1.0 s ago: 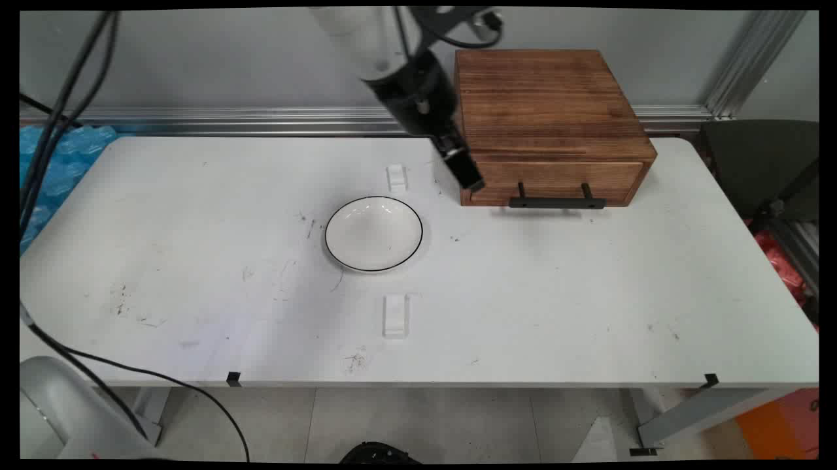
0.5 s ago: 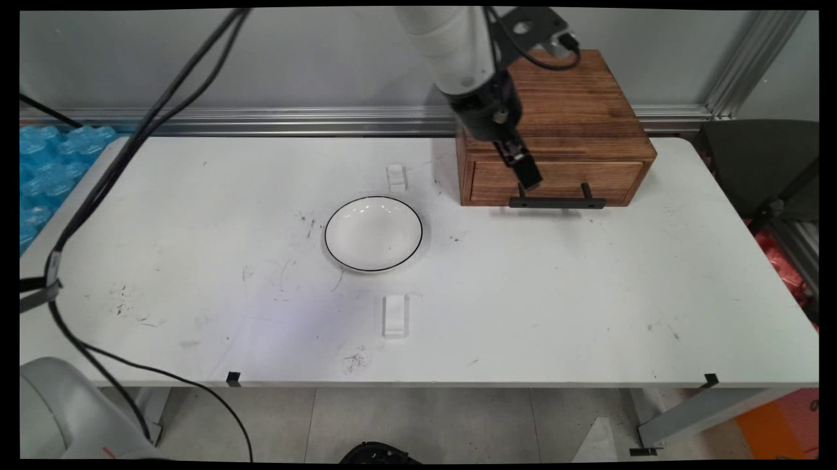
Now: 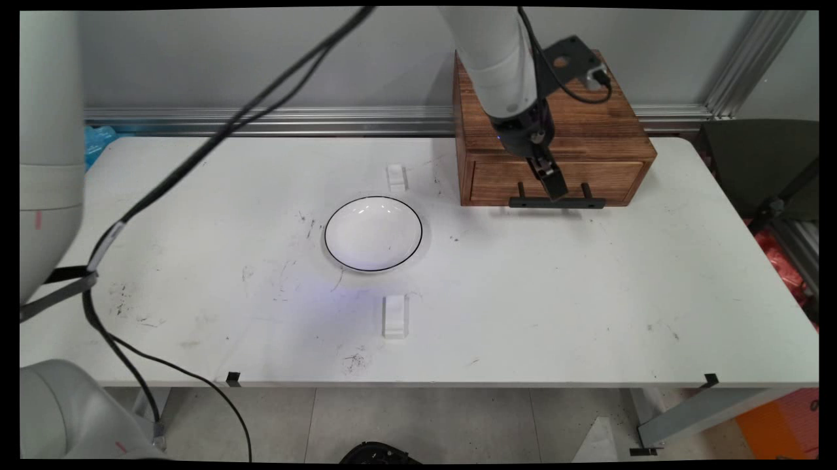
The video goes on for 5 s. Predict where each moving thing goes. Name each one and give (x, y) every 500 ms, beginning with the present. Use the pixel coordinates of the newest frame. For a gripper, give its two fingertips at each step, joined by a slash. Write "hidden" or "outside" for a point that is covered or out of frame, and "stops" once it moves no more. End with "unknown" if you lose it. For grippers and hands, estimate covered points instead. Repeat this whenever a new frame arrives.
wooden drawer with black handle: (544, 146) (544, 146) (544, 146) (544, 146) (544, 146) (546, 151) (549, 163) (554, 180) (562, 202) (570, 225) (576, 243)
black robot gripper: (560, 198)/(552, 188) (566, 213)/(558, 197) (568, 228)/(560, 204) (564, 237)/(556, 204) (560, 242)/(553, 205) (561, 253)/(555, 213) (562, 272)/(556, 228) (570, 297)/(562, 251) (574, 329)/(566, 278) (582, 368)/(573, 310) (590, 400)/(578, 337)

